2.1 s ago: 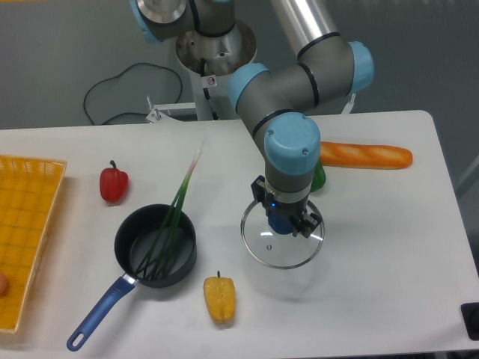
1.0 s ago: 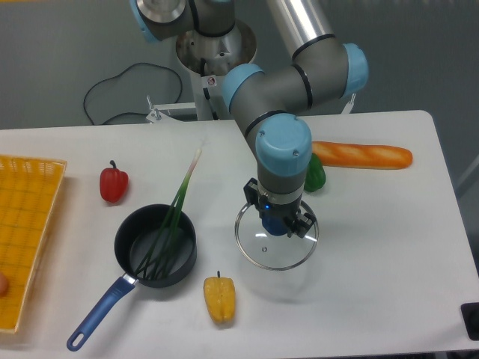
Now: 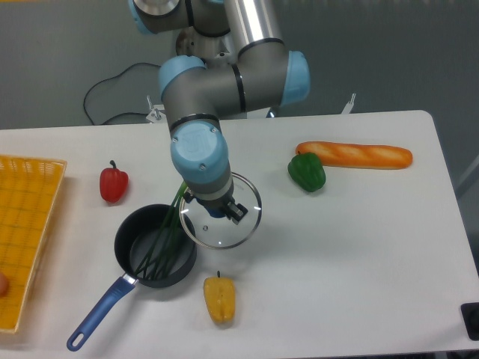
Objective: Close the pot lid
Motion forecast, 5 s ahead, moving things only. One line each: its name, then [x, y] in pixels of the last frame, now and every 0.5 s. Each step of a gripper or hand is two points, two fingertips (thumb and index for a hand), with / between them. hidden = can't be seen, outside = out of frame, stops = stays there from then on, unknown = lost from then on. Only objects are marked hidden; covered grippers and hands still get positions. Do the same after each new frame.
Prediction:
glass lid with blue knob: [221, 210] [200, 208] [190, 210] [180, 213] [173, 216] [169, 219] [165, 227] [163, 231] [161, 233] [158, 235] [156, 237]
gripper: [227, 212]/[208, 196] [207, 211]/[188, 195] [192, 214]/[172, 199] [188, 215]/[169, 200] [182, 219]/[162, 205] [179, 221]/[158, 207] [175, 230]/[153, 216] [172, 234]/[151, 220] [165, 236]/[145, 222] stops

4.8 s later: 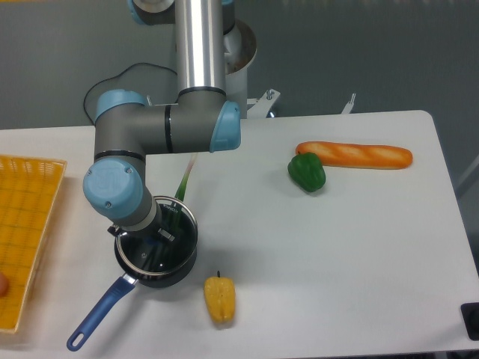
green onion: [171, 218] [171, 218] [171, 218] [170, 218] [172, 218] [173, 218] [173, 218] [173, 218] [173, 218] [173, 218] [196, 205]
human hand: outside outside outside outside outside outside outside outside [139, 358]/[147, 349] [167, 215]/[177, 194] [195, 193]/[202, 174]
gripper: [165, 238]/[144, 224] [164, 240]/[143, 226] [165, 241]/[143, 227] [165, 242]/[143, 226] [169, 243]/[139, 224] [170, 244]/[138, 222] [174, 240]/[140, 217] [214, 228]/[182, 201] [259, 208]/[229, 179] [293, 181]/[266, 148] [339, 151]/[315, 117]

